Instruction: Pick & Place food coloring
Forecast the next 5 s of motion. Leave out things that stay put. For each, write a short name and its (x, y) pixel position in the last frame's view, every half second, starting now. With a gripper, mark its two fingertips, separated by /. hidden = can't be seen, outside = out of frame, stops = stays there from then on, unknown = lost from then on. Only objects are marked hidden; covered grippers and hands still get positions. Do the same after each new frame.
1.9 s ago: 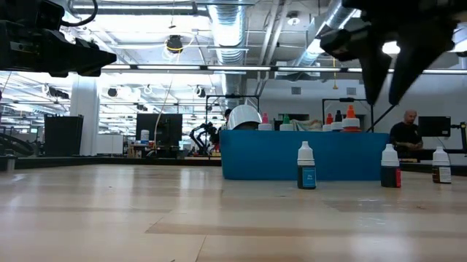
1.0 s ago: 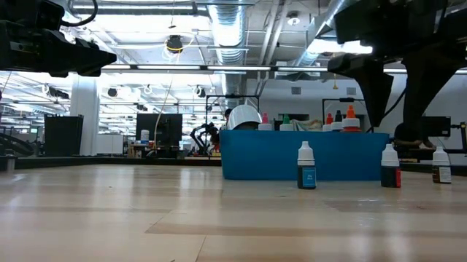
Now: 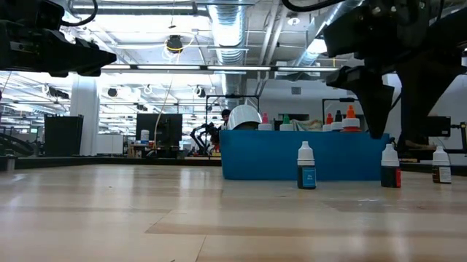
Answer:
red-label food coloring bottle: (390, 167) (390, 167) (390, 167) (390, 167) (389, 167) (387, 160) (377, 132) (350, 101) (327, 88) (309, 104) hidden
robot's right gripper: (405, 137)/(376, 138) (400, 145)/(376, 144) (410, 150)/(385, 151) (407, 151)/(383, 152) (395, 166)/(377, 163) (390, 164)/(383, 164) (381, 130)/(373, 131) (360, 83)/(353, 85) (329, 86)/(324, 87) (311, 101)/(307, 102) (291, 139)/(288, 139)

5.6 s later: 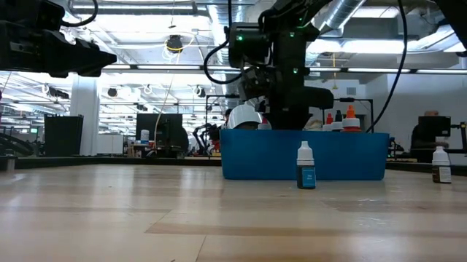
robot's right gripper: (285, 154)/(281, 153) (285, 152)/(278, 149) (284, 109)/(275, 108) (302, 87)/(286, 89) (328, 88)/(304, 91) (319, 128)/(296, 126) (317, 158)/(298, 153) (310, 165)/(298, 162) (309, 165)/(300, 163) (312, 166)/(292, 161) (307, 165)/(289, 160)

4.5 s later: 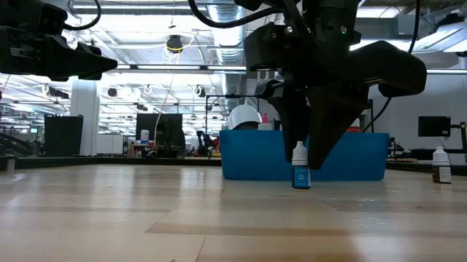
blue-label food coloring bottle: (301, 166) (300, 166) (293, 155) (265, 110) (244, 98) hidden hidden hidden hidden hidden hidden
robot's right gripper: (312, 166)/(292, 161) (307, 165)/(289, 160) (299, 161)/(292, 159) (260, 95)/(254, 95) (245, 98)/(242, 99) (255, 142)/(253, 142) (265, 157)/(263, 156) (265, 157)/(260, 155) (273, 128)/(267, 126) (345, 92)/(341, 94) (399, 90)/(399, 92)

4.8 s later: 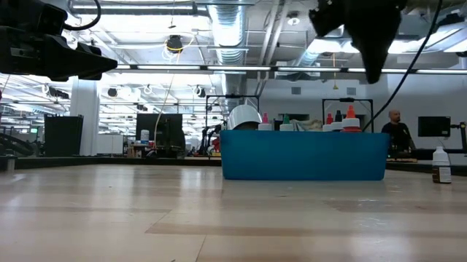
brown-label food coloring bottle: (441, 166) (441, 166) (441, 166) (441, 166) (437, 157) (407, 129) (371, 106) hidden hidden hidden hidden
robot's right gripper: (373, 81)/(371, 83) (434, 118)/(437, 119) (439, 155)/(441, 153) (440, 170)/(440, 168) (434, 166)/(434, 165) (408, 126)/(405, 129) (339, 104)/(336, 107) (308, 118)/(306, 119) (317, 145)/(316, 144) (321, 153)/(319, 152) (320, 149)/(318, 148)

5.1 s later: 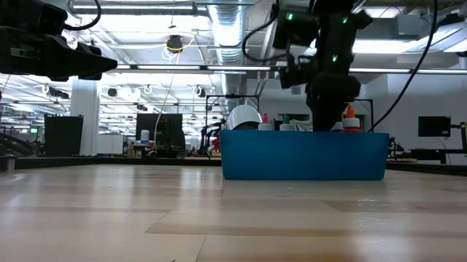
green-label food coloring bottle: hidden hidden hidden hidden hidden hidden hidden hidden (373, 134) (321, 118) (291, 112)
robot's right gripper: (317, 143)/(315, 141) (344, 110)/(343, 112) (431, 97)/(430, 103) outside outside outside outside outside (405, 154)/(399, 156) (312, 112)/(308, 114) (278, 109)/(277, 109)

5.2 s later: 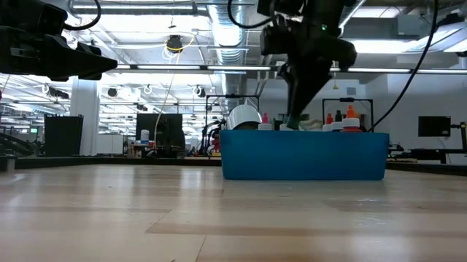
robot's right gripper: (293, 116)/(290, 116) (303, 149)/(300, 148) (303, 157)/(298, 156) (306, 138)/(298, 137) (343, 103)/(337, 105) (410, 88)/(406, 91) outside outside outside outside outside

